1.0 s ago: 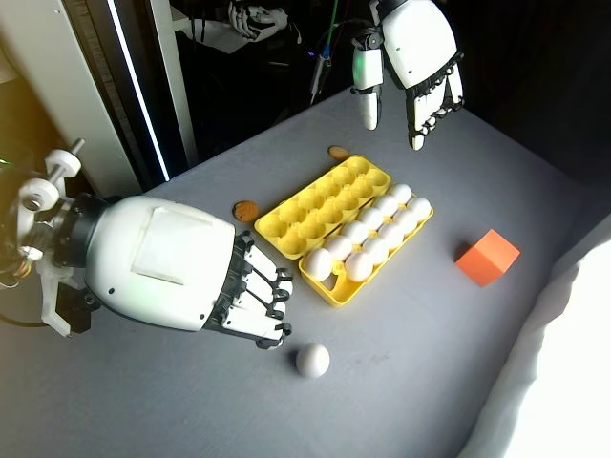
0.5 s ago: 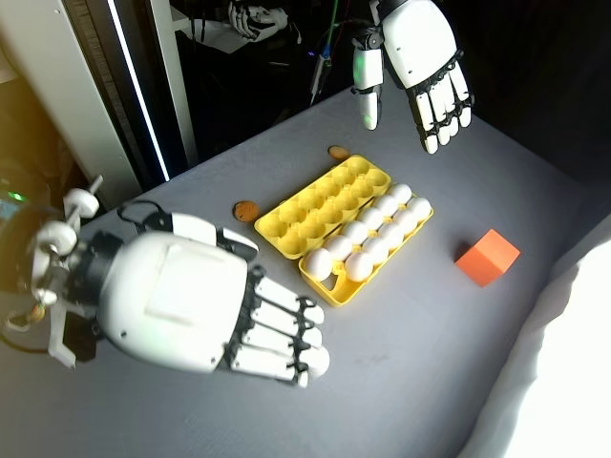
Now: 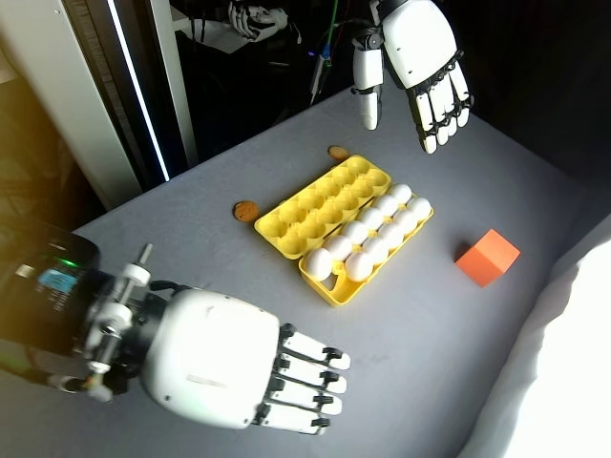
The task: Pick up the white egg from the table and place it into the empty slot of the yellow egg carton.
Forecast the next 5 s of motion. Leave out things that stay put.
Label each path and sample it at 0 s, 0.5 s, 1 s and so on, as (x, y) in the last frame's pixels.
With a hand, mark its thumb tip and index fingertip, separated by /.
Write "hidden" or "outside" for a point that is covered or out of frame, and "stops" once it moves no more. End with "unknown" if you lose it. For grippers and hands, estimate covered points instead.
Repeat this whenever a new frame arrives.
left robot hand: (269, 329)/(347, 363) (280, 360)/(346, 390) (292, 356)/(356, 382) (297, 356)/(357, 379) (295, 359)/(344, 378) (297, 356)/(335, 368) (303, 344)/(337, 352) (317, 317)/(352, 323) (331, 290)/(367, 293) (336, 276)/(372, 279) (332, 277)/(368, 280)

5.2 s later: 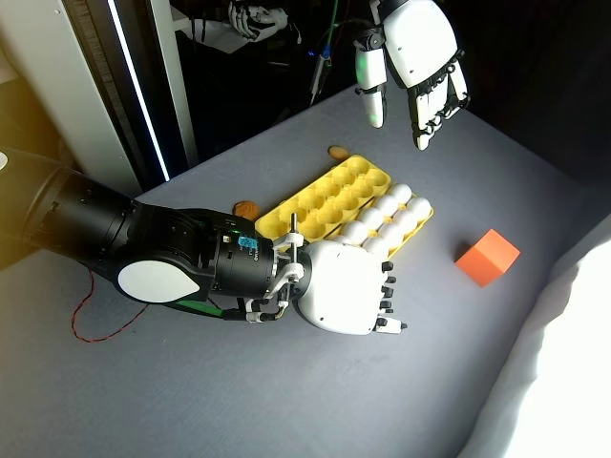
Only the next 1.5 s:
left robot hand: (329, 279)/(366, 281) (326, 279)/(379, 285) (325, 274)/(392, 285) (326, 264)/(396, 280)

